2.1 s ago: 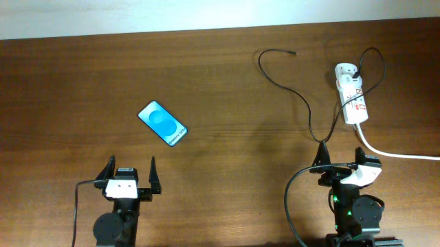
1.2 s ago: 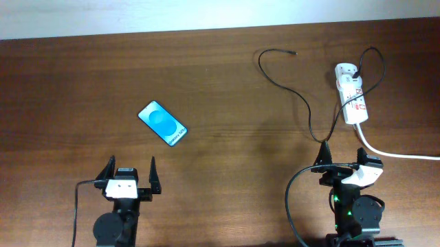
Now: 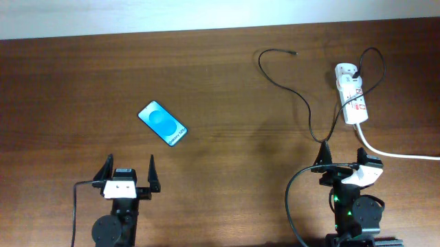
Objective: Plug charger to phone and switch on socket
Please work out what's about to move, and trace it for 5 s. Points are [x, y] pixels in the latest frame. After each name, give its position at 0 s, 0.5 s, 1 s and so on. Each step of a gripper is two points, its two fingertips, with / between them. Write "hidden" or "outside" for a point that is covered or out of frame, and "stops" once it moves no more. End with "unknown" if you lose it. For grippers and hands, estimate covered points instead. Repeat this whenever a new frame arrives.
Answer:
blue Galaxy smartphone: [162, 123] [162, 123] [162, 123] [162, 123] [162, 123] [162, 123] [162, 124] [161, 126] [165, 126] [184, 120] [197, 116]
robot's left gripper: [112, 156]/[150, 156] [99, 139]/[142, 139] [146, 105]/[177, 107] [122, 110]/[150, 88] [134, 104]/[163, 84] [150, 129]/[173, 109] [152, 136]/[174, 116] [153, 135]/[170, 119] [153, 131]/[171, 115] [176, 126]/[193, 109] [196, 124]/[213, 107]
robot's right gripper: [325, 143]/[359, 149] [326, 143]/[360, 149] [326, 143]/[360, 149] [326, 143]/[360, 149] [326, 143]/[360, 149] [326, 143]/[360, 149] [326, 143]/[360, 149] [326, 143]/[360, 149] [326, 143]/[360, 149] [305, 146]/[328, 148] [293, 148]/[307, 146]

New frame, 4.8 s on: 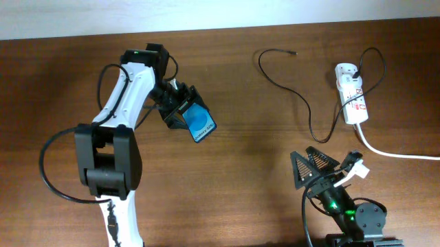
blue Galaxy smartphone: [195, 117] [200, 116] [204, 113] [208, 112] [209, 113] [211, 109] [210, 108] [206, 115] [201, 119] [197, 121] [194, 120]
robot's left gripper: [190, 126]/[207, 109] [197, 124]/[214, 107] [198, 119]/[215, 102] [205, 119]/[222, 103] [204, 119]/[222, 103] [191, 113]/[213, 95] [138, 116]/[159, 103] [181, 128]/[189, 106] [184, 124]/[188, 114] [186, 120]/[187, 115] [187, 115]/[187, 115]
robot's right gripper: [294, 153]/[308, 148] [252, 125]/[268, 129] [212, 120]/[230, 129] [207, 105]/[220, 115] [207, 114]/[211, 117] [217, 107]/[217, 107] [215, 112]/[215, 112] [206, 118]/[206, 118] [197, 126]/[197, 126] [196, 124]/[196, 124] [195, 118]/[196, 133]

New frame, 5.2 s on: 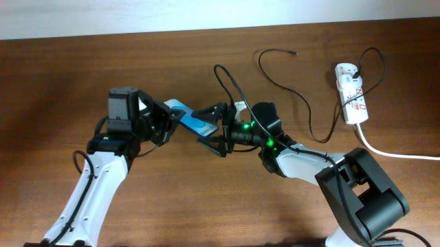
blue Galaxy smartphone: [191, 119] [180, 126] [179, 126] [180, 127] [180, 128] [184, 121] [190, 105] [192, 97] stops
black charger cable: [310, 111] [310, 111] [310, 111] [314, 115] [317, 118] [321, 121] [318, 130] [309, 139] [305, 136] stops
robot's left gripper: [182, 113]/[182, 113] [173, 120]/[173, 120] [171, 120]/[171, 120] [171, 122]/[171, 122] [171, 122]/[171, 122] [174, 123]/[174, 122] [191, 99]/[191, 99] [187, 86]/[187, 86] [190, 92]/[190, 91] stops
robot's right gripper: [193, 114]/[198, 139] [243, 70]/[268, 78] [248, 62]/[272, 62] [268, 124]/[271, 124] [232, 112]/[260, 121] [249, 115]/[249, 115] [248, 144]/[249, 144] [235, 157]/[236, 156] [216, 159]/[216, 159] [218, 163]/[218, 163] [217, 164]/[217, 164]

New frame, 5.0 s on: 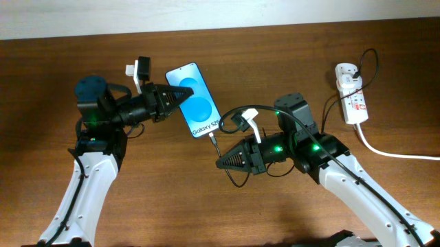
blue Galaxy smartphone: [194, 100] [193, 100] [193, 101] [195, 102] [196, 102] [196, 102] [198, 103] [196, 102] [213, 105] [230, 108] [241, 108]
robot's left gripper: [190, 91]/[190, 91] [193, 92]/[193, 92] [190, 92]/[190, 92] [190, 92]/[190, 92] [192, 93]/[192, 93] [192, 92]/[192, 92] [194, 91]/[194, 91] [191, 93]/[191, 93] [191, 91]/[191, 91] [198, 95]/[198, 95] [246, 89]/[246, 89]
robot's right gripper: [217, 164]/[217, 164] [217, 164]/[217, 164] [218, 166]/[218, 166] [218, 165]/[218, 165] [218, 165]/[218, 165] [215, 161]/[215, 161] [215, 154]/[222, 138] [216, 151]/[225, 143] [211, 144]/[211, 143] [200, 150]/[221, 132] [275, 154]/[315, 131]

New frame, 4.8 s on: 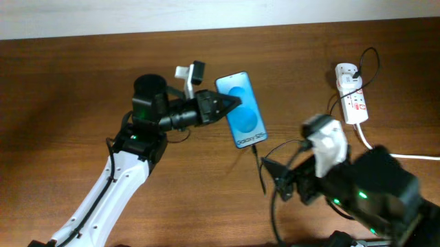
blue Galaxy smartphone: [241, 110] [241, 106] [231, 118] [228, 125] [224, 123] [237, 125] stops
black charger cable: [311, 137] [307, 141] stops
robot's left gripper: [237, 98]/[237, 98] [241, 98]/[241, 98] [229, 113]/[229, 113] [225, 119]/[231, 116] [216, 118]/[228, 113] [225, 118]/[240, 119] [174, 68]/[205, 68] [44, 22]/[103, 15] outside outside outside
robot's right gripper: [264, 158]/[302, 132] [273, 150]/[313, 129] [256, 129]/[297, 118] [291, 112]/[333, 117] [314, 109]/[352, 125] [307, 111]/[342, 129] [348, 126]/[349, 126] [387, 134]/[387, 134] [377, 141]/[377, 141] [376, 143]/[376, 143] [375, 144]/[376, 144]

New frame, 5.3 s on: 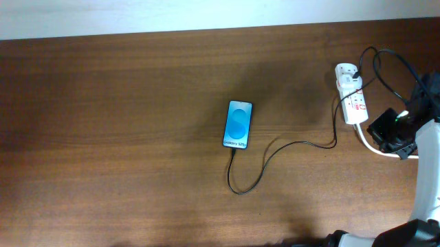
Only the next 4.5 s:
robot's left gripper: outside [79, 155]/[124, 147] [97, 169]/[136, 163] [108, 197]/[144, 194] stops
robot's right gripper: [376, 141]/[377, 141] [380, 123]/[381, 123] [370, 96]/[370, 96] [362, 84]/[362, 84] [360, 88]/[361, 88] [358, 90]/[358, 90] [364, 104]/[364, 104] outside [431, 129]/outside outside

